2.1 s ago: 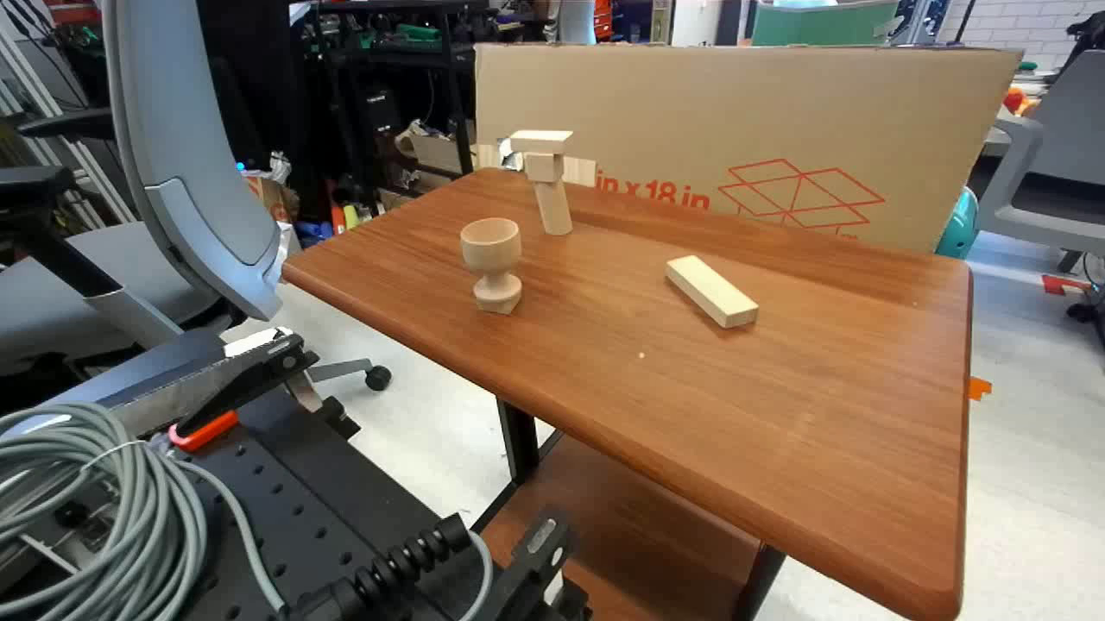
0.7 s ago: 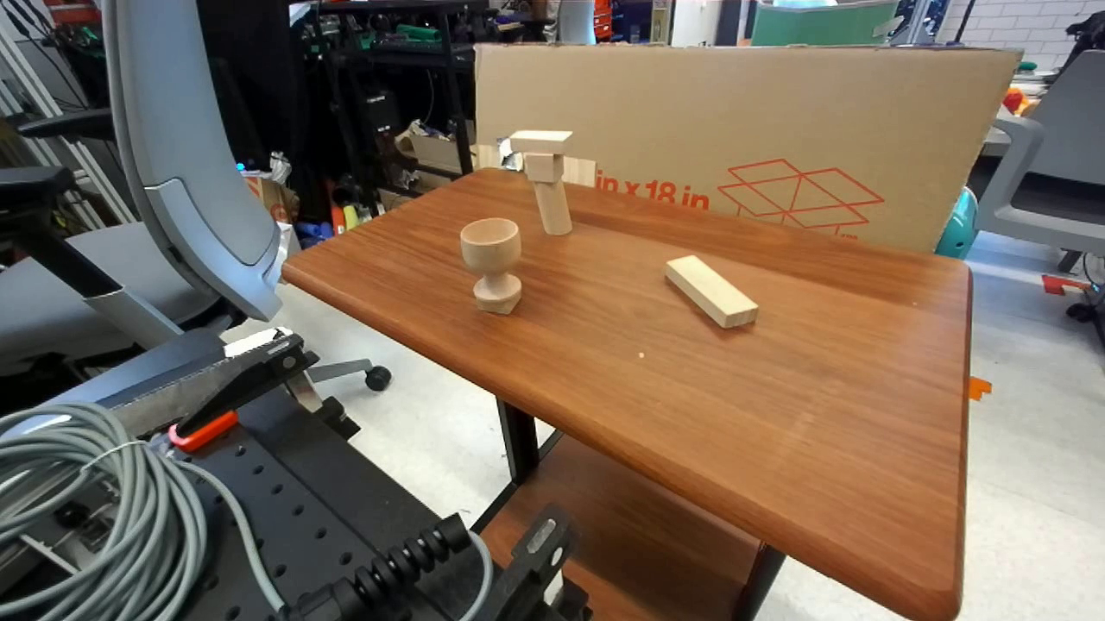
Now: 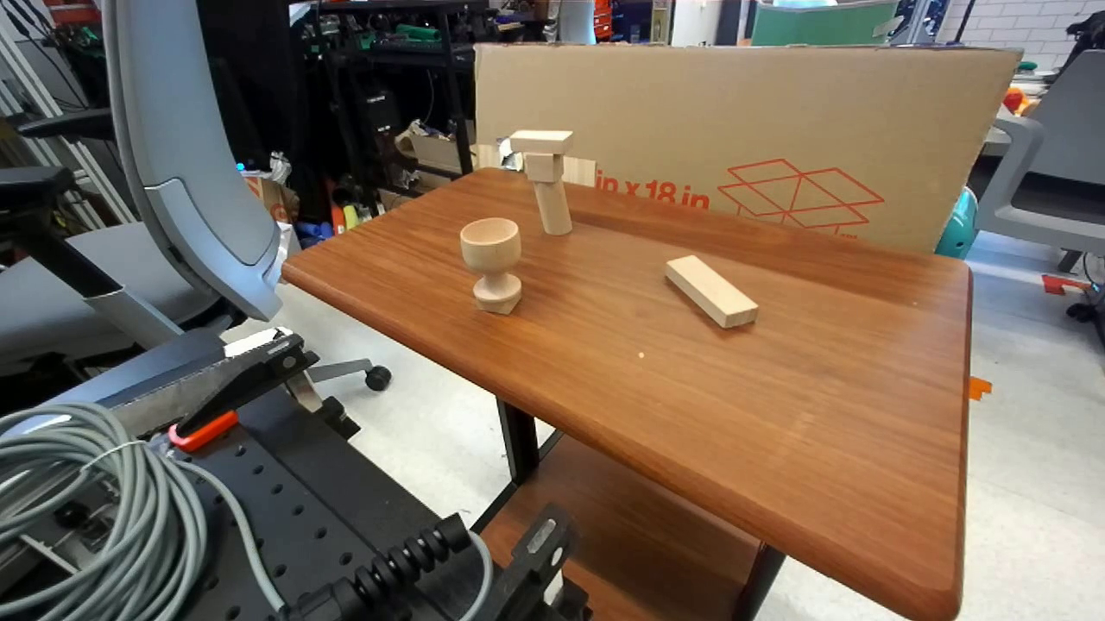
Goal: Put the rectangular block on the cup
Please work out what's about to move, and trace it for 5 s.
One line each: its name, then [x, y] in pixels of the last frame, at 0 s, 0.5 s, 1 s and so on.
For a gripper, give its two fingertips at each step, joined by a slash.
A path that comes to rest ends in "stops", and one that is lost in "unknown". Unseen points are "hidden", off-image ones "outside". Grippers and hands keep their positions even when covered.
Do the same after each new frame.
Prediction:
rectangular wooden block: [711, 291] [711, 291] [711, 291] [711, 291] [711, 291] [711, 291] [711, 291] [711, 291] [711, 291] [715, 291] [716, 203]
gripper: outside outside [909, 30]/[756, 59] [898, 68]/[754, 97] [818, 92]/[688, 106] [794, 175]/[677, 179] [787, 241]/[672, 245] [787, 264]/[675, 270] [764, 280]/[662, 284] [754, 293]/[688, 298] [765, 274]/[729, 279]

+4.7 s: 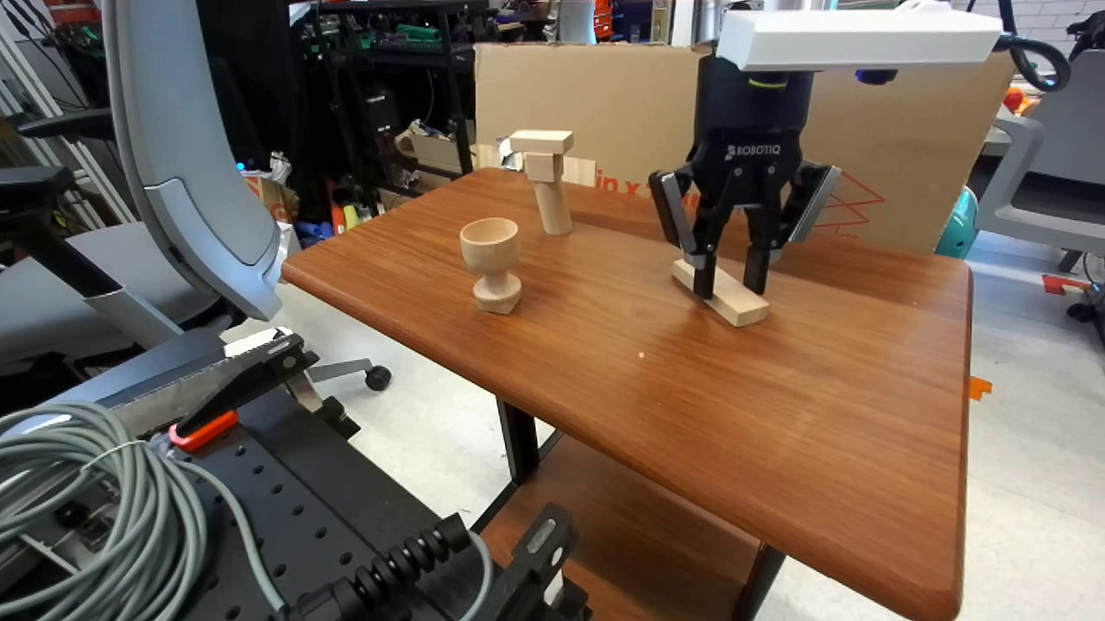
rectangular wooden block: [720, 290] [714, 160] [693, 54] [624, 42] [551, 100] [516, 159] [492, 191] [486, 204] [495, 210] [497, 224] [495, 226]
gripper: [752, 294]/[705, 298] [766, 224]/[731, 230] [711, 40]/[671, 51] [649, 40]/[605, 53] [566, 96]/[523, 108] [539, 160]/[495, 172] [512, 190]/[466, 201] [508, 201]/[465, 211] [513, 208]/[473, 217] [518, 222]/[480, 231] [526, 206]/[465, 222]

